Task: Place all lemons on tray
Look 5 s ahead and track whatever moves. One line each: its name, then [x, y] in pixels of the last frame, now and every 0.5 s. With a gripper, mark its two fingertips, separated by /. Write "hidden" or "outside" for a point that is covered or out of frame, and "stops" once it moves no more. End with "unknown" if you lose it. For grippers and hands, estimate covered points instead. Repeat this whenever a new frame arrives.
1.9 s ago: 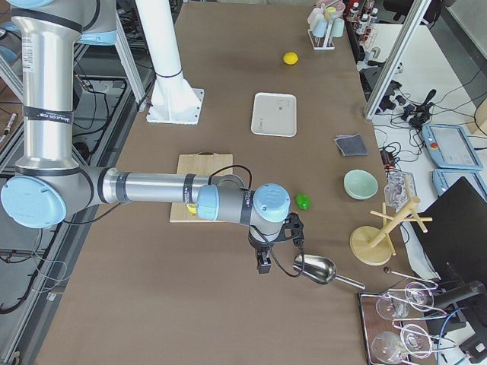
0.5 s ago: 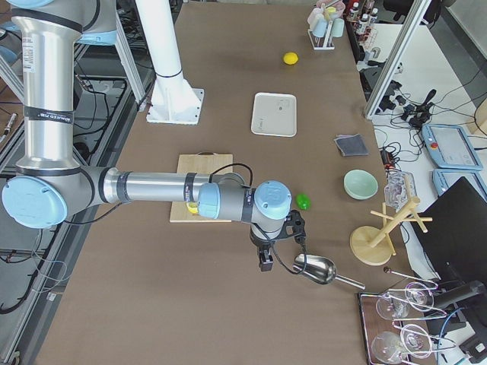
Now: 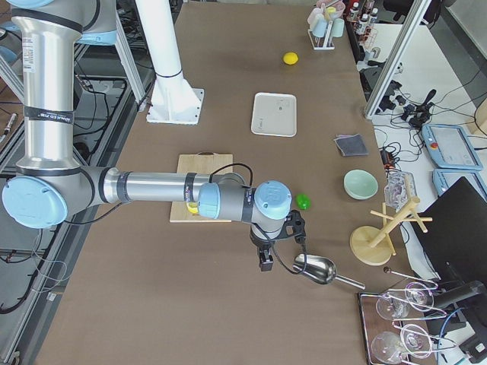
left gripper (near arm): [266, 271]/[266, 263] [272, 265]/[271, 258] [277, 260]/[276, 252] [283, 251]/[282, 244] [292, 236]/[292, 228] [299, 224]/[298, 216] [304, 215]/[303, 206] [305, 210]/[305, 201] [302, 210]/[302, 200] [299, 210]/[299, 200] [302, 207]/[302, 197]

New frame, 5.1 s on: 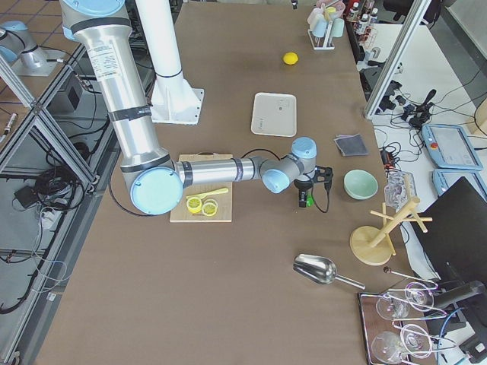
green lemon: [306, 199] [311, 188] [311, 171] [308, 159] [304, 152] [300, 145] [296, 136] [291, 127] [287, 121] [284, 121] [281, 120]
yellow lemon: [291, 59] [291, 59] [291, 59] [291, 59] [291, 59] [291, 59] [291, 64] [291, 69] [291, 72] hidden hidden
left gripper (near arm): [303, 207]/[302, 197] [308, 195]/[308, 186] [308, 179]/[308, 170] [305, 167]/[304, 157] [301, 159]/[300, 150] [297, 152]/[296, 143] [293, 143]/[292, 135] [288, 135]/[288, 126] [284, 128]/[284, 120] [281, 128]/[281, 119] [278, 127]/[278, 119]
right gripper (far arm): [295, 9]/[294, 5] [296, 19]/[294, 15] [294, 39]/[292, 34] [291, 53]/[290, 48] [289, 59]/[288, 53] [288, 65]/[286, 58] [288, 70]/[286, 63] [288, 75]/[287, 68] [287, 81]/[285, 73] [281, 89]/[280, 81] [276, 96]/[275, 89]

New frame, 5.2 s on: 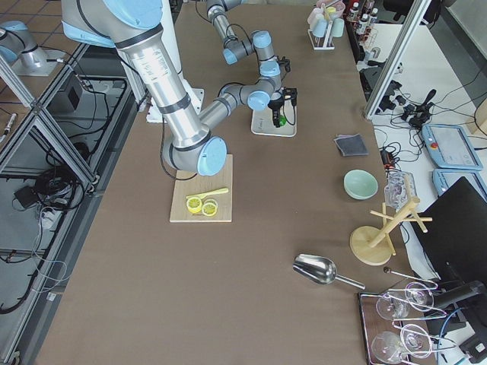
left gripper (near arm): [277, 127]/[276, 119] [275, 126]/[275, 118] [282, 124]/[281, 116] [299, 131]/[298, 123] [311, 155]/[310, 147] [313, 193]/[312, 185] [315, 231]/[313, 222] [301, 245]/[300, 237] [286, 259]/[286, 251] [279, 266]/[279, 258] [279, 266]/[279, 258]
right gripper (far arm): [274, 100]/[272, 92] [273, 100]/[272, 92] [278, 91]/[276, 83] [288, 70]/[286, 63] [295, 54]/[294, 49] outside outside outside outside outside outside

